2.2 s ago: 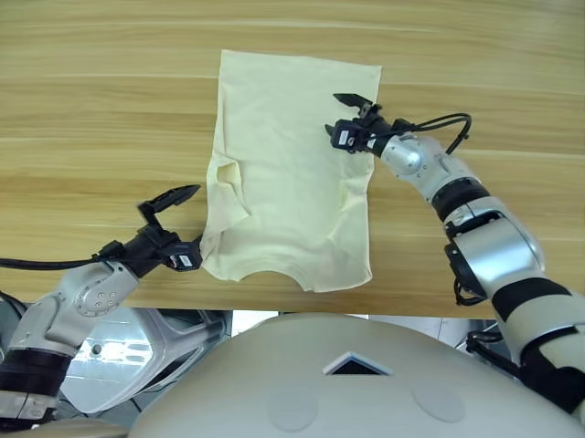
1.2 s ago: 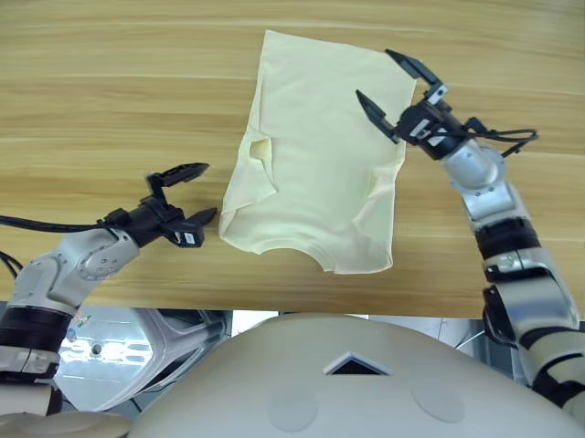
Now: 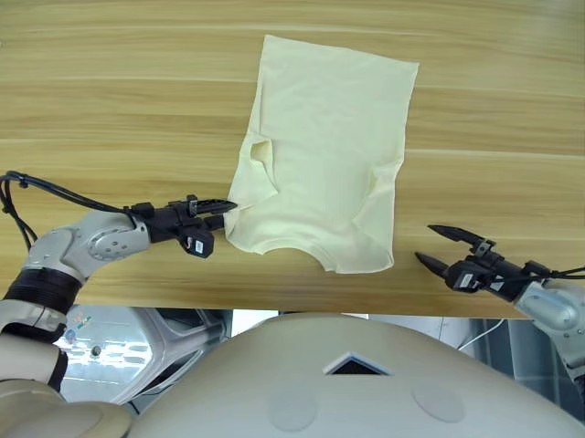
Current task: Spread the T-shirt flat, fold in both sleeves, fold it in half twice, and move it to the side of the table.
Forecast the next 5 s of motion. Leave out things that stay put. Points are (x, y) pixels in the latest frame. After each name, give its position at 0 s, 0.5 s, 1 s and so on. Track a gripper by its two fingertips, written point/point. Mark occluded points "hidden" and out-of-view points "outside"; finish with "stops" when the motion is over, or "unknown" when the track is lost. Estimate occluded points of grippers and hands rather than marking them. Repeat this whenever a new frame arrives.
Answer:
pale yellow T-shirt: (322, 156) (314, 161) (314, 162) (314, 162) (314, 171) (315, 183) (311, 144) (304, 112) (301, 109) (306, 104) (330, 152)
left gripper: (238, 204)/(230, 218) (226, 219)/(219, 230) (231, 227)/(224, 240) (231, 226)/(224, 239) (243, 246)/(235, 259) (257, 271)/(250, 284) (239, 157)/(239, 167) (219, 62)/(227, 70) (165, 63)/(197, 69) (154, 62)/(202, 61) (176, 50)/(232, 52)
right gripper: (427, 225)/(415, 253) (403, 235)/(397, 262) (378, 235)/(381, 266) (369, 250)/(373, 267) (379, 251)/(385, 263) (391, 250)/(399, 261) (390, 144)/(391, 155) (385, 60)/(381, 71) (371, 35)/(352, 57) (330, 62)/(316, 90) (333, 150)/(333, 174)

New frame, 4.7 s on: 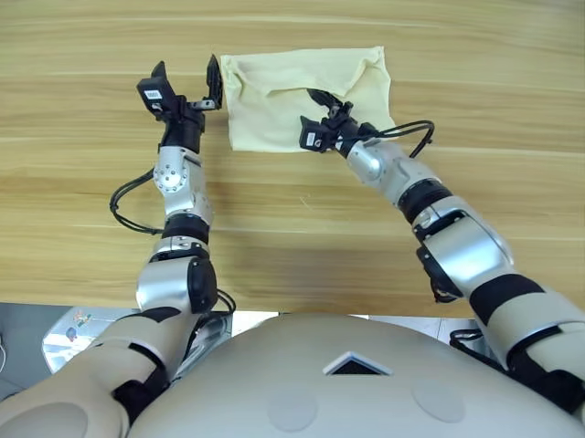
pale yellow T-shirt: (309, 100) (344, 187) (349, 187) (350, 187) (350, 187) (350, 185) (350, 185) (348, 186) (343, 187) stops
left gripper: (163, 60)/(213, 54) (185, 43)/(244, 50) (224, 106)/(274, 149) (270, 145)/(296, 194) (301, 164)/(309, 213) (284, 135)/(299, 184) (233, 110)/(274, 152) (199, 93)/(257, 129) (191, 89)/(251, 119) (190, 87)/(251, 113) (222, 95)/(275, 128)
right gripper: (306, 89)/(301, 116) (351, 192)/(354, 214) (447, 85)/(417, 99) (453, 69)/(420, 78) (438, 73)/(407, 80) (435, 72)/(405, 83) (470, 73)/(436, 94) (469, 80)/(440, 108) (418, 98)/(403, 127) (368, 109)/(365, 139) (347, 82)/(337, 111)

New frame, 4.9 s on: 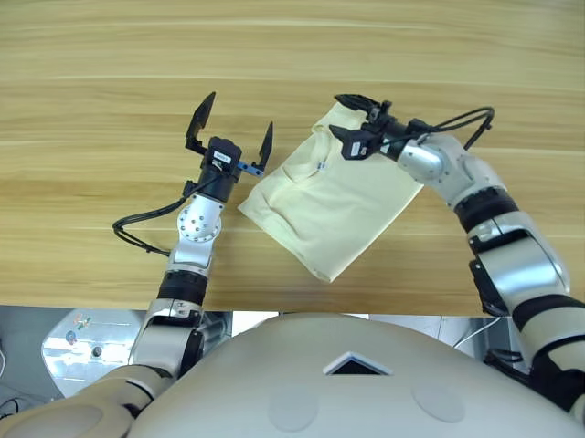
pale yellow T-shirt: (338, 187) (338, 185) (328, 183) (313, 196) (312, 204) (309, 207) (300, 194) stops
left gripper: (215, 91)/(271, 120) (250, 111)/(288, 158) (225, 120)/(252, 167) (216, 170)/(235, 203) (172, 143)/(196, 162) (144, 119)/(171, 126) (177, 109)/(203, 118) (188, 127)/(212, 143) (202, 169)/(215, 196) (224, 211)/(225, 239) (250, 239)/(241, 268)
right gripper: (334, 96)/(328, 125) (400, 25)/(375, 54) (416, 41)/(388, 67) (420, 59)/(395, 84) (430, 127)/(411, 151) (423, 166)/(412, 191) (362, 90)/(360, 121) (471, 84)/(443, 104) (430, 167)/(412, 188) (395, 211)/(388, 232) (373, 232)/(372, 254)

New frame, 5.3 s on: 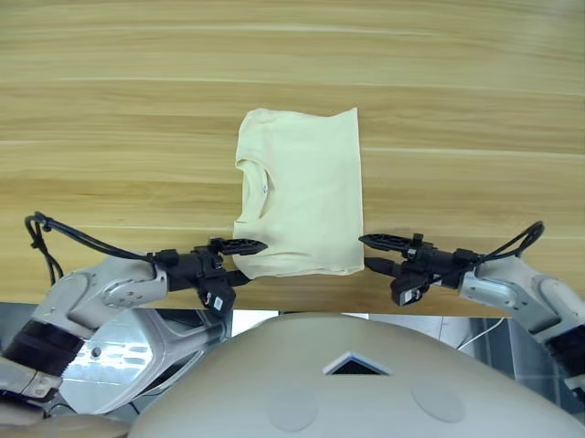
pale yellow T-shirt: (300, 193) (300, 190) (301, 187) (302, 184) (308, 182) (305, 190) (301, 162) (300, 148) (299, 147) (328, 130) (433, 109)
left gripper: (268, 245)/(255, 276) (267, 246)/(256, 269) (267, 247)/(257, 262) (266, 248)/(259, 255) (271, 238)/(262, 249) (270, 226)/(265, 239) (253, 137)/(261, 147) (237, 113)/(254, 126) (181, 99)/(218, 101) (135, 101)/(181, 80) (110, 139)/(152, 111)
right gripper: (358, 238)/(361, 261) (356, 240)/(360, 259) (353, 242)/(359, 257) (350, 245)/(357, 255) (354, 240)/(362, 251) (363, 218)/(370, 230) (350, 127)/(352, 142) (361, 80)/(347, 104) (350, 70)/(326, 105) (355, 84)/(332, 115) (490, 98)/(456, 116)

